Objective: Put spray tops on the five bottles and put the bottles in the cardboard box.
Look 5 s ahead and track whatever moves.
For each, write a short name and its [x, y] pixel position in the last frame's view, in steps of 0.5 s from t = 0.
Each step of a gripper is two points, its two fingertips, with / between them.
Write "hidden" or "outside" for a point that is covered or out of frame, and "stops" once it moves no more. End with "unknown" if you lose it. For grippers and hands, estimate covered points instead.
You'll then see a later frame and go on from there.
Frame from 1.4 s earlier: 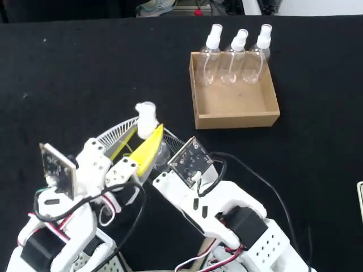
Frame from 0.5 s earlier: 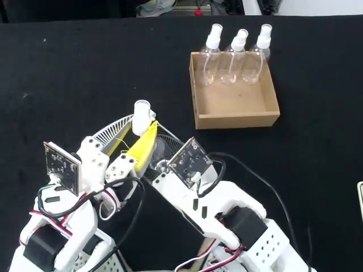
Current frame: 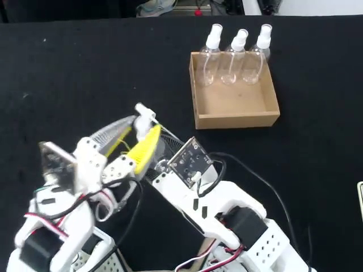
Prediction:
clear plastic bottle: [155, 151] [178, 135] [201, 119] [218, 95] [216, 89] [212, 92] [210, 96] [210, 94] [209, 94] [208, 95] [209, 98]
white spray top: [144, 126] [173, 109] [203, 92] [223, 66] [221, 62] [217, 65] [216, 70] [214, 67] [214, 67] [213, 69] [214, 73]
left gripper: [136, 116]/[161, 125] [109, 117]/[132, 120] [82, 117]/[103, 116] [70, 123]/[90, 118] [73, 128]/[92, 123] stops
right gripper: [137, 151]/[157, 134] [159, 129]/[185, 116] [181, 107]/[213, 99] [200, 79]/[232, 74] [201, 72]/[229, 70] [199, 76]/[225, 74] [198, 83]/[223, 79] [198, 81]/[223, 78] [197, 81]/[223, 78] [195, 83]/[225, 79] [195, 84]/[230, 81]

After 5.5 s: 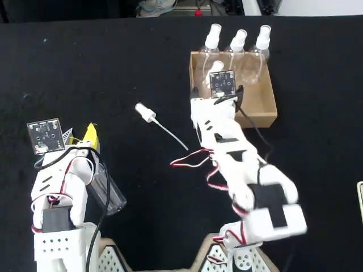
clear plastic bottle: [104, 188] [104, 188] [104, 188] [102, 188] hidden hidden hidden [303, 148] hidden hidden hidden
left gripper: [73, 128]/[91, 123] [73, 128]/[91, 123] [49, 133]/[67, 126] [15, 142]/[22, 133] [1, 145]/[5, 137] [5, 145]/[10, 135] [11, 145]/[20, 132] [22, 144]/[34, 128] [47, 137]/[62, 125] stops
right gripper: [195, 87]/[242, 85] [206, 88]/[258, 87] [172, 126]/[213, 110] [111, 172]/[144, 157] [90, 191]/[115, 178] [143, 181]/[164, 174] [227, 164]/[250, 164] [302, 151]/[324, 157] [330, 149]/[351, 159] [332, 144]/[353, 155] [330, 143]/[351, 154]

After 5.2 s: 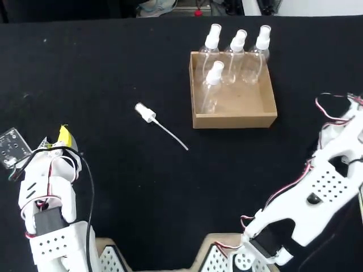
clear plastic bottle: hidden hidden [329, 139] [328, 139] [328, 140] [328, 139] [329, 138] [319, 141] [302, 145] [286, 150] [279, 153]
left gripper: [47, 137]/[62, 125] [47, 137]/[62, 125] [47, 137]/[62, 125] [47, 137]/[62, 125] [45, 137]/[61, 126] [44, 138]/[60, 126] [44, 138]/[60, 126] [63, 134]/[79, 122] [94, 127]/[110, 114] [125, 121]/[142, 106] [139, 118]/[155, 104]
right gripper: [329, 142]/[351, 153] [324, 140]/[346, 150] [320, 137]/[342, 146] [317, 137]/[340, 146] [316, 137]/[339, 146] [317, 136]/[340, 145] [317, 135]/[340, 144] [308, 136]/[331, 144] [292, 140]/[316, 146] [276, 143]/[301, 148] [269, 145]/[294, 149]

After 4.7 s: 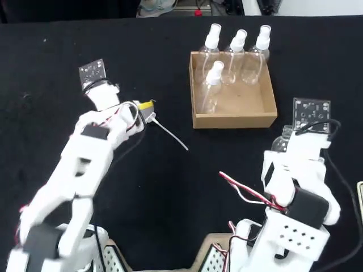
clear plastic bottle: [279, 152] [278, 153] [277, 154] [277, 154] [277, 154] [277, 154] [277, 154] [255, 144] [185, 133] [168, 131] [166, 131]
white spray top: [154, 120] [154, 120] [154, 120] [122, 140] [107, 153] [111, 154] [107, 150] [98, 131] [89, 100] [105, 79] [126, 61]
left gripper: [138, 118]/[154, 103] [140, 118]/[156, 105] [142, 117]/[158, 108] [115, 131]/[131, 124] [102, 140]/[117, 135] [107, 141]/[120, 140] [106, 143]/[119, 144] [98, 119]/[113, 118] [81, 78]/[95, 75] [94, 58]/[113, 56] [116, 43]/[139, 45]
right gripper: [270, 144]/[295, 148] [269, 146]/[294, 150] [268, 147]/[293, 151] [268, 147]/[293, 151] [268, 147]/[293, 151] [268, 147]/[293, 151] [268, 147]/[293, 151] [244, 137]/[270, 136] [171, 131]/[195, 118] [153, 131]/[177, 114] [151, 132]/[177, 114]

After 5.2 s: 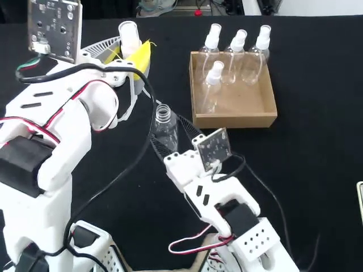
clear plastic bottle: [166, 130] [166, 130] [166, 130] [166, 130] [167, 130] [167, 131] [167, 131] [188, 125] [272, 92] [263, 85] [261, 87]
white spray top: [135, 54] [155, 64] [155, 64] [152, 64] [166, 75] [165, 96] [163, 100] [189, 97] [289, 66] [279, 61] [275, 63]
left gripper: [125, 37]/[150, 40] [148, 47]/[173, 56] [149, 47]/[174, 57] [144, 47]/[170, 58] [161, 65]/[184, 76] [164, 77]/[188, 89] [149, 80]/[172, 87] [111, 82]/[137, 90] [107, 113]/[121, 114] [110, 127]/[124, 129] [111, 130]/[125, 131]
right gripper: [150, 133]/[176, 114] [149, 131]/[176, 114] [149, 131]/[176, 114] [149, 132]/[177, 114] [150, 132]/[178, 114] [150, 133]/[177, 115] [150, 132]/[178, 115] [172, 120]/[202, 108] [258, 81]/[294, 85] [251, 76]/[280, 80] [249, 77]/[278, 80]

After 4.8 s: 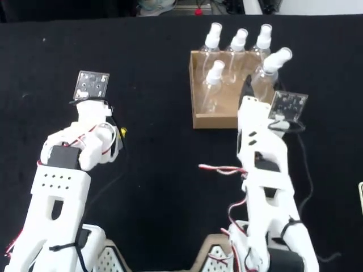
clear plastic bottle: [261, 85] [260, 90] [260, 93] [261, 93] [261, 93] [262, 97] [263, 98] [264, 100] [262, 101] stops
white spray top: [276, 61] [274, 67] [273, 70] [273, 69] [272, 69] [273, 74] [276, 75] [283, 81] [279, 83] stops
right gripper: [250, 75]/[277, 79] [248, 79]/[278, 81] [248, 81]/[278, 83] [249, 83]/[277, 84] [250, 84]/[276, 85] [251, 88]/[277, 90] [253, 90]/[280, 93] [256, 90]/[285, 96] [254, 90]/[297, 98] [250, 89]/[296, 97] [250, 89]/[296, 97]

